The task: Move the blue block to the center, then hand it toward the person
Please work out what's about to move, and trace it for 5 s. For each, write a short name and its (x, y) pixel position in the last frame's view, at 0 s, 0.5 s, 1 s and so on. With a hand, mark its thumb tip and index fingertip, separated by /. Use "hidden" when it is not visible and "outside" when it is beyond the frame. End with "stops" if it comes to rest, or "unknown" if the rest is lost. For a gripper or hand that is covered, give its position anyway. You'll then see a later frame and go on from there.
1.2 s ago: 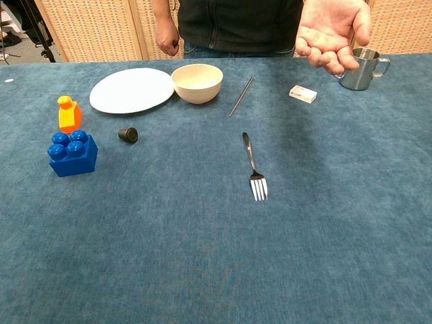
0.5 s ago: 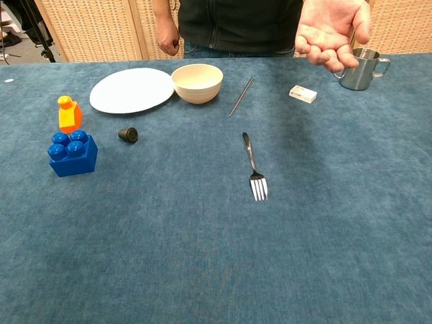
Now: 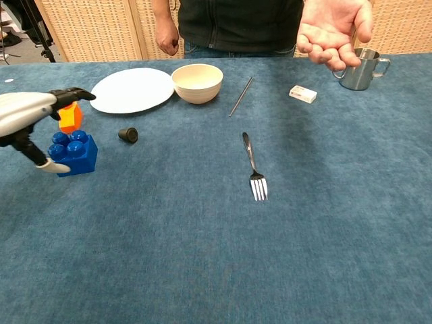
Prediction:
blue block: (73, 155) (70, 155) (104, 134) (185, 156) (218, 200) (207, 202) (207, 202) (207, 202) (207, 202) (207, 202) (210, 200)
left robot hand: (70, 169)/(95, 97) (85, 165)/(84, 140) (117, 150)/(119, 124) (189, 180)/(220, 149) (225, 197)/(324, 131) (111, 133)/(152, 38) outside outside outside outside outside
right robot hand: outside outside outside outside outside outside outside (431, 192)/(396, 115) (370, 220)/(309, 138) (281, 240)/(215, 162) (215, 237)/(171, 174)
human hand on the right: (366, 40)/(357, 64) (366, 43)/(357, 67) (362, 49)/(353, 72) (360, 49)/(352, 73) (361, 46)/(352, 70) (361, 45)/(352, 69) (361, 45)/(352, 69) (359, 44)/(350, 69) stops

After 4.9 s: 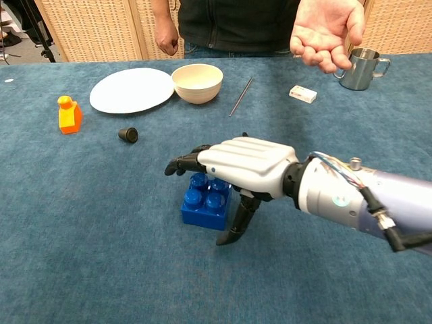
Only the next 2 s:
blue block: (207, 202) (222, 193) (261, 111) (312, 20) (313, 22)
right robot hand: (217, 243)/(166, 173) (206, 212)/(190, 178) (246, 133)/(225, 94) (294, 30)/(278, 0) (293, 36)/(282, 0)

